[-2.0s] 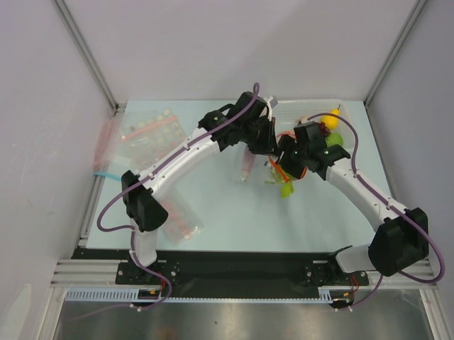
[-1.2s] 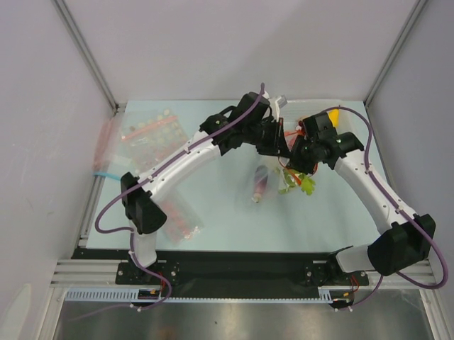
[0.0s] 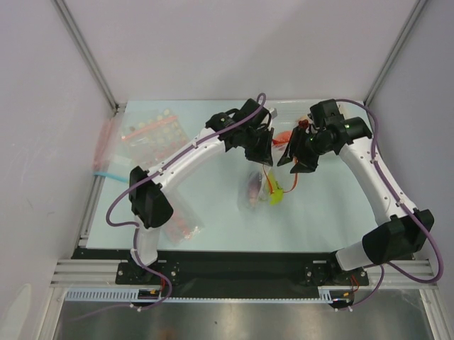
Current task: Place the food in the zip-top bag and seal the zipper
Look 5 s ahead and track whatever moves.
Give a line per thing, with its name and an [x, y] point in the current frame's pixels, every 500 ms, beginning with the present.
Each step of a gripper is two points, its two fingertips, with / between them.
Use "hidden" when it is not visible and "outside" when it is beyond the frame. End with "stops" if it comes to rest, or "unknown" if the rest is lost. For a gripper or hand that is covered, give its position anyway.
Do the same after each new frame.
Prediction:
clear zip-top bag with orange zipper: [267, 177] [265, 177] [263, 175] [262, 174] [261, 175] [260, 175] [259, 172] [252, 166] [238, 153] [230, 150] [233, 150]
green leafy celery: [272, 188] [272, 188] [271, 187] [270, 187] [268, 185] [267, 183] [266, 184] [258, 177] [242, 162] [234, 162] [236, 159]
purple eggplant: [254, 188] [254, 187] [253, 185] [252, 185] [251, 184] [250, 184] [248, 182] [242, 177] [227, 167] [216, 164] [222, 164]
robot's left gripper: [271, 164]/[271, 164] [272, 163]/[272, 163] [272, 160]/[272, 160] [271, 160]/[271, 160] [270, 161]/[270, 161] [269, 164]/[269, 164] [269, 158]/[269, 158] [263, 154]/[263, 154] [240, 136]/[240, 136] [231, 138]/[231, 138] [236, 135]/[236, 135]
robot's right gripper: [279, 164]/[291, 171] [279, 173]/[290, 178] [275, 183]/[288, 189] [278, 188]/[280, 189] [278, 179]/[278, 179] [272, 173]/[272, 173] [266, 186]/[268, 186] [262, 160]/[275, 167] [286, 132]/[301, 140] [301, 115]/[317, 122] [295, 128]/[312, 131]

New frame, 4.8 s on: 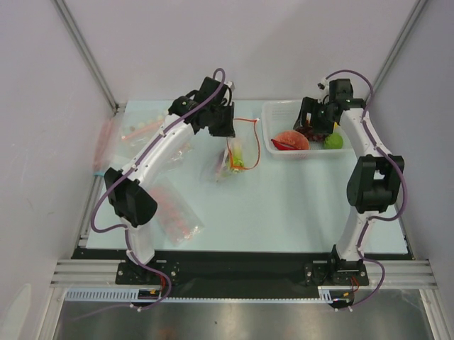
clear zip-top bag with orange zipper: [232, 150] [234, 149] [234, 151] [234, 151] [233, 152] [233, 152] [236, 150] [241, 153] [250, 161] [250, 161] [247, 157]
green leafy celery: [235, 159] [238, 157] [238, 159] [238, 159] [237, 159] [237, 158] [239, 158] [245, 163] [255, 172] [254, 173] [251, 169]
purple eggplant: [221, 164] [224, 164] [223, 164] [224, 164] [224, 164] [224, 164] [225, 162] [231, 165] [238, 171] [238, 170] [235, 166]
watermelon slice: [291, 140] [289, 140] [286, 137] [285, 136] [288, 131] [291, 126] [278, 136] [269, 150] [269, 150] [263, 157] [257, 158]
robot's left gripper: [234, 136]/[234, 136] [237, 134]/[237, 134] [238, 136]/[238, 136] [237, 139]/[237, 139] [236, 139]/[236, 139] [236, 139]/[236, 139] [238, 134]/[238, 134] [244, 136]/[244, 136] [255, 143]/[255, 143] [257, 145]/[257, 145] [250, 140]/[250, 140]
robot's right gripper: [296, 128]/[313, 132] [292, 132]/[308, 134] [283, 140]/[299, 141] [282, 143]/[297, 142] [285, 139]/[297, 139] [291, 127]/[304, 128] [279, 138]/[293, 138] [268, 157]/[283, 158] [267, 155]/[282, 156] [264, 149]/[286, 149] [278, 142]/[294, 145]

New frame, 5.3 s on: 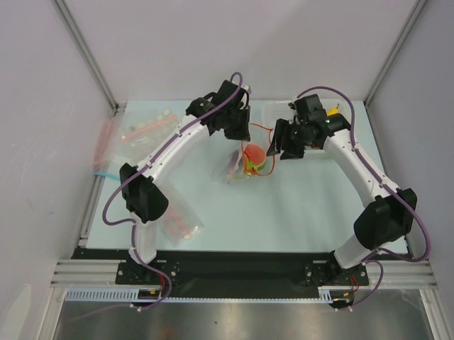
clear zip-top bag with orange zipper: [245, 155] [245, 150] [238, 145] [228, 154] [227, 155] [226, 156] [228, 155] stops
green leafy celery: [250, 166] [245, 164] [237, 158] [229, 167] [228, 168] [227, 168] [229, 167] [231, 166] stops
purple eggplant: [233, 164] [239, 167] [232, 165] [213, 173] [212, 173] [211, 172] [212, 171] stops
watermelon slice: [254, 156] [248, 152] [236, 150] [220, 163] [219, 163] [219, 164] [220, 163] stops
bunch of red grapes: [314, 135] [314, 135] [314, 135] [314, 135] [314, 135] [314, 135] [314, 135] [314, 135] [314, 135] [312, 134] [303, 129]
robot's left gripper: [249, 139]/[249, 139] [242, 136]/[242, 136] [229, 132]/[229, 132] [226, 141]/[226, 141] [227, 141]/[227, 141] [229, 143]/[229, 143] [229, 141]/[229, 141] [232, 140]/[232, 140] stops
robot's right gripper: [268, 154]/[280, 157] [265, 139]/[265, 139] [257, 129]/[258, 130] [265, 126]/[276, 130] [288, 130]/[299, 131] [291, 138]/[305, 136] [295, 133]/[309, 130] [297, 126]/[305, 125] [299, 129]/[305, 129] [302, 129]/[302, 129] [302, 118]/[302, 118]

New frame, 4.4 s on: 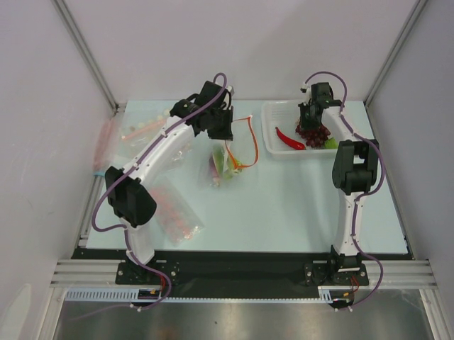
clear zip-top bag with orange zipper: [230, 153] [231, 153] [231, 153] [232, 153] [234, 156] [244, 160] [255, 163] stops
green leafy celery: [232, 166] [233, 166] [234, 166] [234, 166] [235, 169] [245, 173] [254, 176] [250, 175] [251, 175] [245, 174] [246, 176]
purple eggplant: [214, 170] [215, 170] [216, 170] [217, 170] [219, 171] [232, 177] [245, 181] [241, 179] [242, 179] [234, 174] [236, 177]
watermelon slice: [221, 161] [222, 161] [223, 161] [224, 161] [226, 164] [239, 166] [254, 168] [252, 168] [252, 168] [248, 167] [245, 169]
bunch of red grapes: [314, 135] [305, 130] [296, 125] [283, 120] [273, 116] [270, 120] [271, 121] [270, 114] [268, 135] [265, 151] [263, 155]
robot's left gripper: [231, 139]/[231, 139] [232, 138]/[232, 138] [232, 138]/[232, 138] [235, 140]/[235, 140] [238, 143]/[238, 143] [246, 144]/[246, 144] [255, 148]/[255, 148] [254, 148]/[254, 148] [254, 148]/[254, 148] [254, 143]/[254, 143] [254, 144]/[254, 144]
robot's right gripper: [302, 129]/[302, 129] [302, 122]/[302, 122] [301, 104]/[301, 104] [286, 92]/[286, 92] [281, 79]/[281, 79] [279, 79]/[279, 79] [272, 88]/[272, 88] [275, 75]/[275, 75] [263, 92]/[263, 92] [265, 118]/[265, 118] [265, 127]/[265, 127]

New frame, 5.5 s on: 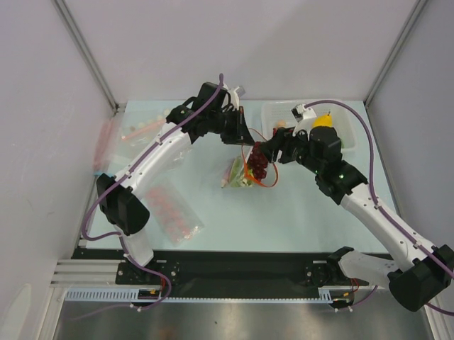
clear zip-top bag with orange zipper: [250, 161] [249, 161] [253, 161] [265, 161] [266, 170] [264, 180] [262, 184] [262, 186] [261, 188] stops
green leafy celery: [242, 176] [241, 176] [249, 178] [266, 182] [268, 190] [262, 199] [260, 203] [259, 205] stops
purple eggplant: [228, 174] [227, 174] [239, 178] [264, 188] hidden hidden hidden hidden hidden hidden hidden
watermelon slice: [240, 169] [239, 169] [247, 171] [265, 174] [265, 181] [261, 189] [258, 192] [258, 194] stops
bunch of red grapes: [259, 160] [258, 161] [260, 158] [266, 152] [265, 157] [263, 168] [262, 175] [262, 179] [262, 180] [262, 183] [263, 184]
robot's left gripper: [254, 143]/[254, 143] [253, 143]/[253, 143] [251, 145]/[251, 145] [257, 147]/[257, 147] [254, 162]/[255, 162] [256, 161]/[266, 163] [253, 169]/[266, 170] [256, 162]/[272, 164] [254, 167]/[273, 171] [254, 170]/[273, 175] [252, 171]/[270, 177]
robot's right gripper: [259, 145]/[273, 142] [270, 157]/[285, 157] [270, 174]/[271, 174] [274, 145]/[274, 145] [269, 155]/[269, 155] [270, 161]/[270, 161] [264, 170]/[276, 171] [268, 163]/[279, 167] [267, 152]/[272, 155] [260, 153]/[264, 156] [256, 154]/[260, 157]

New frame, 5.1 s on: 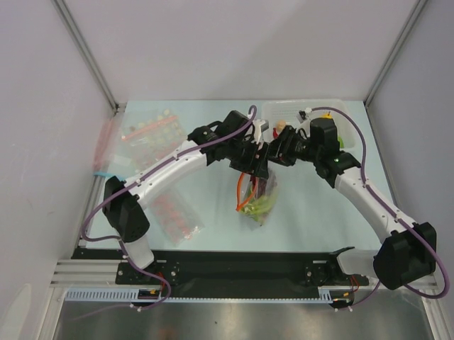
clear zip-top bag with orange zipper: [259, 189] [262, 188] [264, 188] [257, 192] [256, 194] [252, 195] [250, 193] stops
green leafy celery: [258, 207] [259, 208] [259, 209] [247, 211] [246, 213] [242, 213] [238, 211] [234, 211] [232, 210] stops
watermelon slice: [257, 196] [259, 197] [260, 198] [252, 200] [251, 200] [248, 200] [248, 199] [246, 198] stops
robot's left gripper: [252, 172]/[268, 177] [264, 170]/[264, 170] [267, 175]/[267, 175] [260, 180]/[260, 180] [260, 181]/[260, 181] [256, 175]/[259, 178] [259, 143]/[269, 154] [268, 153]/[277, 164] [269, 156]/[275, 165] stops
robot's right gripper: [259, 152]/[263, 155] [280, 143]/[290, 144] [283, 163]/[293, 155] [281, 168]/[287, 157] [273, 162]/[273, 156] [270, 162]/[270, 162] [269, 163]/[269, 163] [266, 166]/[266, 166] stops

